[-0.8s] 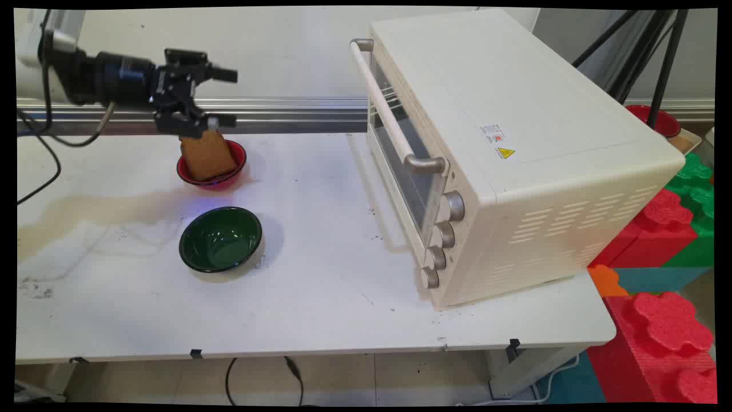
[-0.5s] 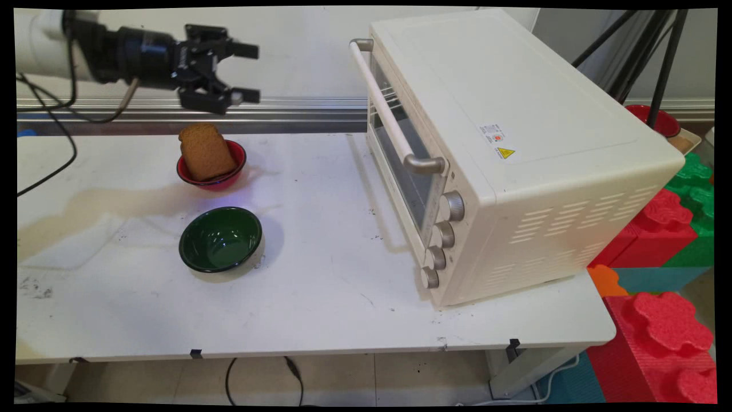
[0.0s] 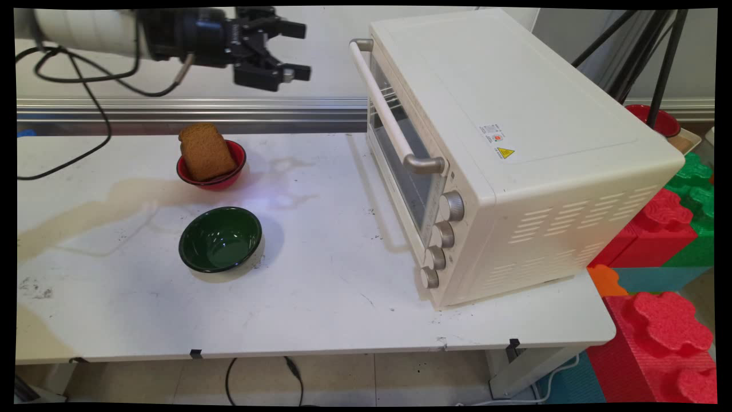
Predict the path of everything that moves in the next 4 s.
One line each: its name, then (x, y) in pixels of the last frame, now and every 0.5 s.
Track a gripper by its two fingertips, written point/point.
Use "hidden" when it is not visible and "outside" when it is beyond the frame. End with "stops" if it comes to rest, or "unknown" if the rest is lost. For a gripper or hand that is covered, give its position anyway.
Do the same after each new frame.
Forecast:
toaster oven glass door: (399, 145) (399, 145) (399, 145) (399, 145) (398, 146) (387, 148) (371, 155) (354, 166) (343, 176)
black robot gripper: (305, 31)/(310, 73) (348, 38)/(355, 80) (370, 58)/(379, 77) (385, 75)/(393, 77) (386, 87)/(390, 84) (367, 94)/(371, 92) (339, 113)/(343, 112) (310, 139)/(314, 138) (292, 159)/(296, 158)

